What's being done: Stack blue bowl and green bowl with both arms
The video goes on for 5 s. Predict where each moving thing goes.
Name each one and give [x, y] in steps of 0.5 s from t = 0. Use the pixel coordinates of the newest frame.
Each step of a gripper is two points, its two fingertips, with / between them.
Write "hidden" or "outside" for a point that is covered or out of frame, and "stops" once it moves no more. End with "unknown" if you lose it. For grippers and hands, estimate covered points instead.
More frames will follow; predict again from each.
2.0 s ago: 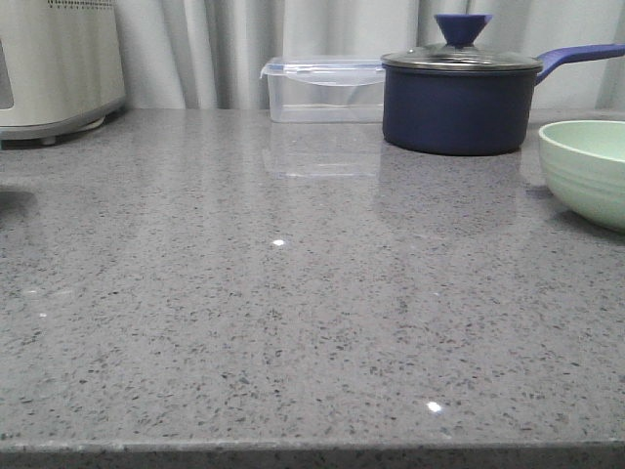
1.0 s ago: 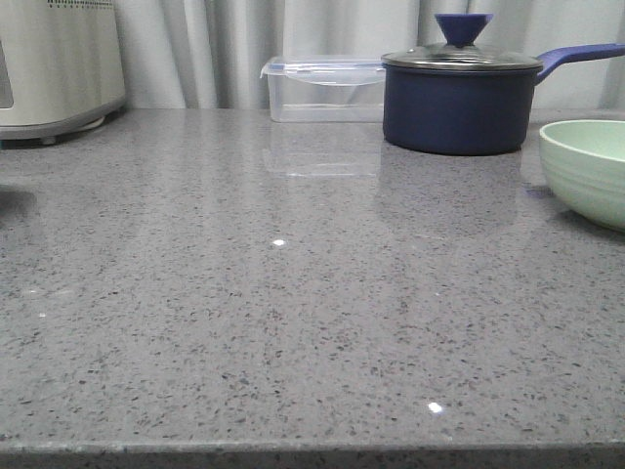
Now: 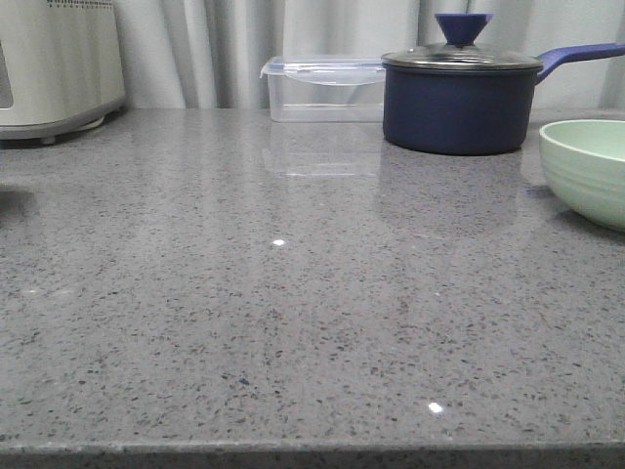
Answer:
green bowl: [621, 176] [621, 176] [621, 176] [621, 176] [621, 176] [611, 170] [566, 131] [394, 119] [338, 154] [324, 174] [323, 177]
robot's right gripper: outside outside outside outside outside outside outside [470, 104]/[473, 105] [397, 146]/[400, 146] [386, 143]/[408, 146] [415, 78]/[440, 84]

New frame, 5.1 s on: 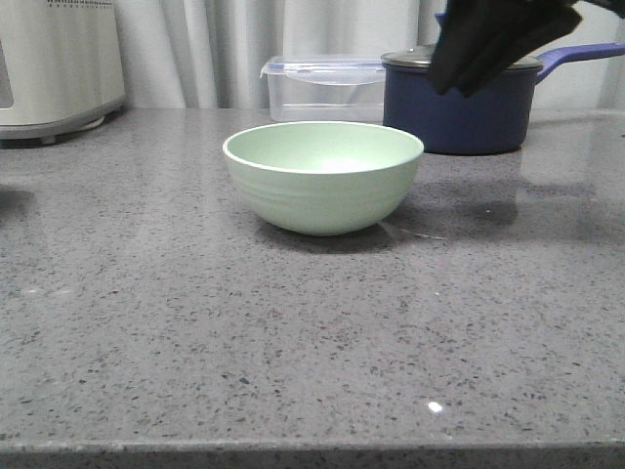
blue bowl: hidden hidden hidden hidden hidden hidden hidden [6, 143] [47, 89] [88, 34] [243, 68]
robot's right gripper: [432, 76]/[455, 81] [480, 169]/[480, 169] [436, 194]/[436, 194] [420, 195]/[420, 195] stops

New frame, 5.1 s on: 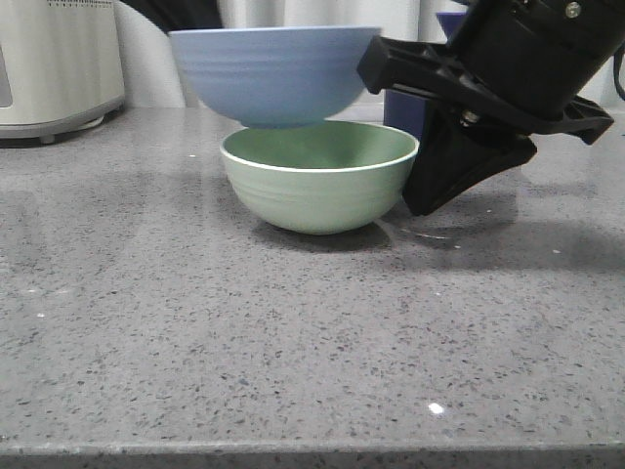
blue bowl: [274, 74] [314, 95] [316, 131] [315, 140] stops
robot's left gripper: [226, 7]/[229, 6] [269, 28]/[272, 27] [261, 28]/[287, 22] [257, 33]/[290, 24] outside outside outside outside outside outside outside
robot's right gripper: [417, 193]/[418, 193] [417, 193]/[418, 193] [417, 193]/[418, 193] [418, 195]/[418, 195] [446, 148]/[446, 148] outside outside outside outside stops

